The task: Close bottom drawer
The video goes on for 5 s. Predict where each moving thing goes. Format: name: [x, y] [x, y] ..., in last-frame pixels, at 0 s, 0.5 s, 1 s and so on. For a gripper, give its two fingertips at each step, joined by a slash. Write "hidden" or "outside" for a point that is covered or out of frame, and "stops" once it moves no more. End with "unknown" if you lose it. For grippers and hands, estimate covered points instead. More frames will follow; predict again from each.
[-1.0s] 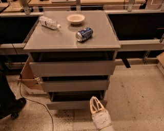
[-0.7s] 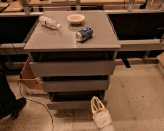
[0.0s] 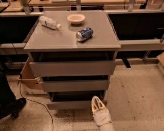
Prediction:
robot gripper: [95, 96]/[97, 97] [100, 88]/[102, 89] [102, 88]/[104, 89] [103, 92]/[105, 93] [104, 96]/[105, 96] [103, 96]/[104, 96] [102, 96]/[104, 96] [101, 101]/[103, 101] [101, 105]/[102, 105] [99, 109]/[101, 108] [97, 107]/[98, 106]

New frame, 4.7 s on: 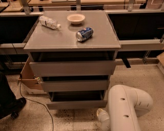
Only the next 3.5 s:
gray drawer: [77, 100] [77, 100] [77, 100] [77, 99] [77, 98] [76, 97] stops
robot gripper: [98, 109]/[100, 109] [96, 106]/[98, 105] [94, 104]/[95, 103] [92, 103]/[93, 102] [90, 101]/[91, 100] [88, 99]/[90, 99] [87, 98]/[89, 97] [88, 96]/[90, 95]

